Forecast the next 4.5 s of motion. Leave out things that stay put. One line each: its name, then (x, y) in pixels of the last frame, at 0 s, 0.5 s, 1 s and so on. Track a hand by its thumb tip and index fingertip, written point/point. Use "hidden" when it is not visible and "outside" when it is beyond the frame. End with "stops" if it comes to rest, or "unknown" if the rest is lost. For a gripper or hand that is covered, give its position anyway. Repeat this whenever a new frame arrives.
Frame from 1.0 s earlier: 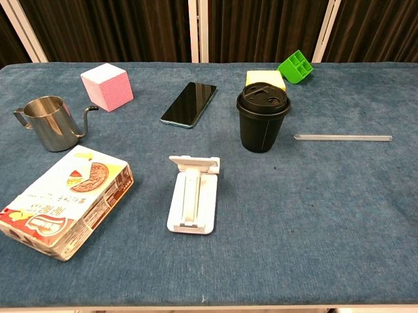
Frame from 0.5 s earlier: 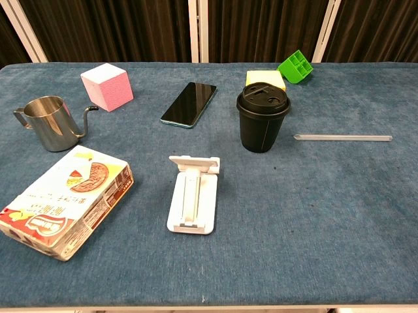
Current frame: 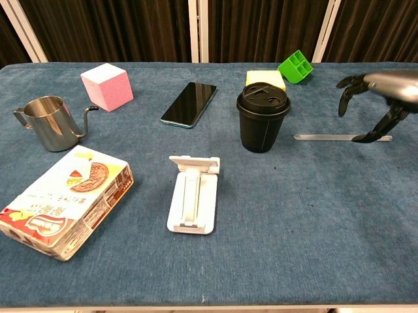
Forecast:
clear plastic straw: (343, 138) (343, 138) (343, 128) (336, 63) (301, 11) (275, 26) (269, 43) (264, 57) (271, 93) (274, 102)
right robot hand: (353, 140)/(341, 115) (337, 144)/(332, 132) (335, 132)/(334, 123) (329, 63)/(330, 54) (297, 4)/(301, 1) (272, 14)/(276, 9) (266, 34)/(269, 27) (260, 47)/(259, 26) (282, 38)/(291, 13) outside

